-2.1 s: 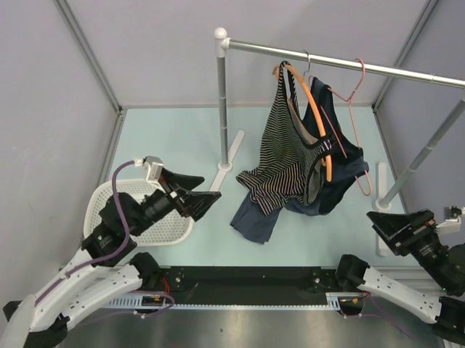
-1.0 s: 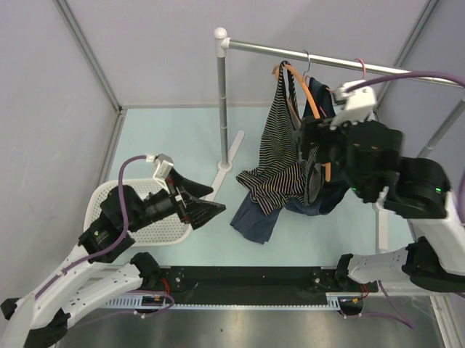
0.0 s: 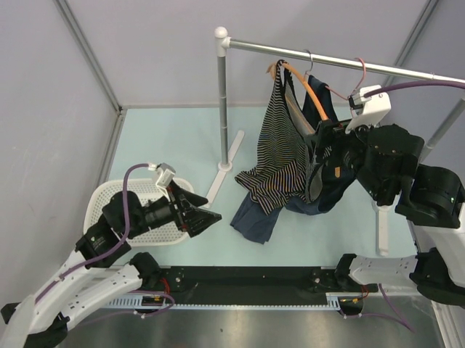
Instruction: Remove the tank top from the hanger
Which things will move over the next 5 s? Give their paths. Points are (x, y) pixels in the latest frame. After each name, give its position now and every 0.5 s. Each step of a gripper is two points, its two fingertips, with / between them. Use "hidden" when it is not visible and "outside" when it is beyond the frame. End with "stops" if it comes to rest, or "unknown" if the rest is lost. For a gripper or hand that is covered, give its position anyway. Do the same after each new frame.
striped tank top: (283, 154) (283, 154) (283, 154) (282, 153) (288, 158) (284, 180) (279, 196) (276, 199) (277, 200) (281, 205) (281, 198)
orange plastic hanger: (307, 112) (303, 114) (305, 113) (304, 112) (314, 121) (301, 159) (286, 188) (283, 191) (288, 191) (301, 183) (307, 142)
robot's left gripper: (209, 199)/(221, 214) (211, 200)/(223, 214) (209, 201)/(221, 216) (207, 200)/(220, 215) (207, 192)/(221, 206) (223, 160)/(238, 173) (229, 157)/(245, 165) (231, 166)/(238, 169) (225, 157)/(225, 157) (221, 173)/(221, 173) (237, 189)/(237, 189)
robot's right gripper: (305, 135)/(334, 129) (301, 142)/(327, 137) (308, 140)/(312, 139) (307, 135)/(311, 135) (322, 152)/(326, 151) (317, 197)/(320, 196) (302, 216)/(304, 215) (298, 222)/(300, 220) (307, 228)/(309, 226) (331, 226)/(332, 223) (319, 179)/(321, 178)

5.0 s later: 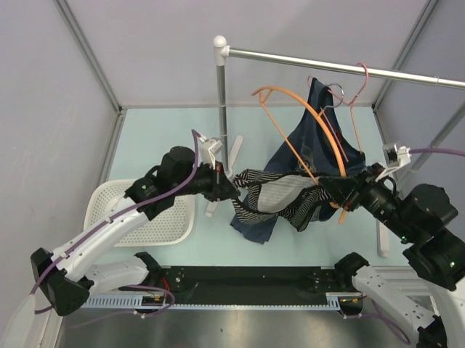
striped tank top: (280, 198) (279, 202) (277, 205) (276, 208) (273, 209) (273, 196) (269, 190) (269, 191) (271, 193) (267, 210) (266, 213)
orange plastic hanger: (307, 139) (297, 156) (286, 173) (263, 192) (236, 197) (208, 178) (202, 178) (200, 184) (193, 183) (190, 170) (225, 194)
robot's left gripper: (239, 192)/(239, 192) (237, 206)/(240, 208) (216, 164)/(231, 186) (227, 153)/(240, 180) (220, 174)/(221, 178) (188, 168)/(188, 169) (177, 170)/(177, 170) (176, 176)/(177, 177) (165, 180)/(165, 180) (151, 167)/(151, 167) (203, 181)/(203, 181)
robot's right gripper: (318, 177)/(320, 176) (303, 168)/(305, 167) (306, 201)/(308, 199) (291, 218)/(292, 215) (280, 208)/(281, 206) (274, 188)/(290, 176) (270, 188)/(282, 177) (278, 170)/(278, 170) (294, 170)/(294, 170) (268, 194)/(287, 184) (307, 194)/(326, 179)

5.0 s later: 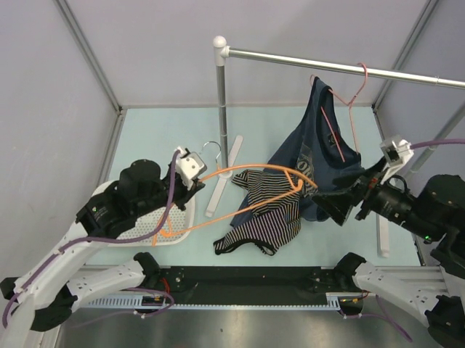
striped tank top: (266, 213) (266, 213) (266, 213) (266, 213) (266, 213) (266, 213) (266, 213) (264, 213) (258, 211) (223, 198) (164, 187)
orange plastic hanger: (228, 196) (238, 199) (249, 197) (290, 163) (316, 126) (294, 115) (284, 111) (287, 111) (285, 113) stops
robot's left gripper: (204, 183)/(204, 183) (209, 190)/(209, 190) (205, 165)/(220, 189) (150, 160)/(175, 185) (168, 166)/(191, 188) (212, 191)/(230, 208) (239, 208)/(255, 223) (266, 207)/(284, 223) (274, 219)/(275, 219) (224, 184)/(224, 184) (132, 144)/(132, 144)
robot's right gripper: (309, 194)/(329, 179) (284, 211)/(301, 198) (290, 216)/(291, 215) (333, 187)/(335, 185) (347, 156)/(349, 155) (314, 143)/(317, 143) (291, 155)/(309, 152) (330, 175)/(354, 167) (345, 185)/(368, 175) (339, 185)/(364, 174) (346, 181)/(372, 171)

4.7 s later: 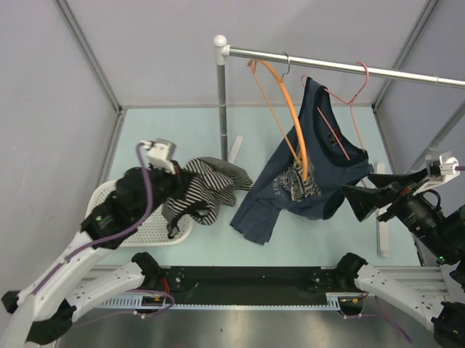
striped tank top: (206, 191) (144, 185) (144, 202) (140, 216) (138, 220) stops
orange plastic hanger: (281, 111) (285, 115) (274, 115) (271, 114) (275, 115) (277, 116) (278, 117) (278, 119) (277, 117) (278, 116) (282, 116)
navy tank top: (306, 170) (306, 170) (306, 170) (306, 170) (306, 170) (306, 170) (304, 171) (300, 171) (304, 160) (299, 190) (292, 209)
pink wire hanger: (346, 127) (345, 128) (345, 128) (344, 128) (345, 128) (345, 128) (343, 129) (341, 129) (350, 120) (336, 164) (315, 197)
robot's left gripper: (194, 172)/(194, 172) (124, 146)/(124, 146) (144, 171)/(144, 171) (124, 189)/(126, 186) (110, 186)/(129, 166) (162, 175)/(179, 171) (203, 190)/(216, 196) (229, 208)/(241, 217) (232, 209)/(243, 218) (245, 212)/(255, 221) (249, 206)/(260, 215)
robot's right gripper: (340, 183)/(366, 173) (346, 180)/(372, 171) (345, 181)/(371, 172) (337, 176)/(367, 173) (346, 161)/(381, 162) (335, 151)/(371, 151) (335, 155)/(356, 156) (341, 157)/(343, 157) (349, 150)/(351, 150) (358, 189)/(360, 188) (315, 230)/(317, 230)

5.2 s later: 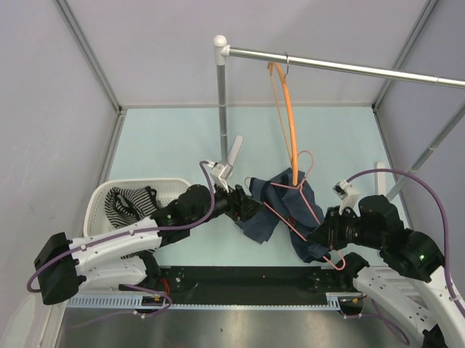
pink wire hanger: (301, 207) (299, 206) (301, 213) (311, 224) (314, 216) (301, 217) (282, 221) (270, 216) (238, 199) (211, 190) (209, 202)
robot's left gripper: (250, 197)/(264, 204) (251, 191)/(262, 195) (255, 190)/(255, 190) (243, 186)/(243, 186) (238, 198)/(244, 200) (246, 192)/(258, 208) (272, 184)/(286, 202) (283, 187)/(288, 192) (246, 172)/(247, 172) (209, 165)/(209, 165) (217, 177)/(217, 177)
robot's right gripper: (306, 236)/(308, 236) (303, 236)/(304, 235) (307, 247)/(309, 247) (322, 260)/(323, 260) (320, 249)/(321, 248) (302, 247)/(303, 247) (292, 246)/(293, 245) (288, 244)/(289, 244) (282, 235)/(297, 231) (294, 222)/(314, 218) (283, 242)/(294, 232)

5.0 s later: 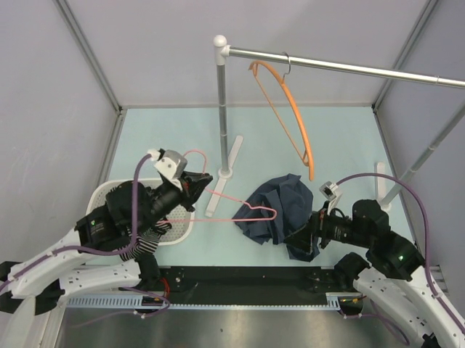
orange plastic hanger: (285, 113) (285, 114) (284, 114) (283, 115) (282, 115) (280, 116) (281, 113) (274, 115) (266, 116) (262, 111) (256, 104)
navy tank top: (280, 213) (280, 213) (280, 213) (280, 213) (280, 213) (280, 213) (280, 213) (280, 213) (281, 213) (262, 208) (228, 198)
pink wire hanger: (207, 201) (237, 217) (260, 220) (298, 201) (353, 136) (329, 112) (299, 113) (299, 114) (285, 113) (286, 111) (289, 109)
robot's left gripper: (213, 176)/(213, 176) (250, 195)/(250, 195) (260, 192)/(268, 199) (222, 178)/(240, 193) (228, 190)/(247, 204) (230, 195)/(249, 209) (234, 202)/(252, 216) (248, 215)/(268, 228) (270, 213)/(290, 225) (252, 217)/(253, 217) (173, 171)/(174, 170)
robot's right gripper: (283, 239)/(295, 230) (290, 249)/(294, 242) (298, 251)/(298, 251) (315, 244)/(315, 244) (363, 195)/(363, 195) (342, 166)/(342, 166) (314, 165)/(314, 165) (301, 175)/(326, 169) (338, 192)/(364, 190) (345, 200)/(372, 199) (342, 200)/(369, 198)

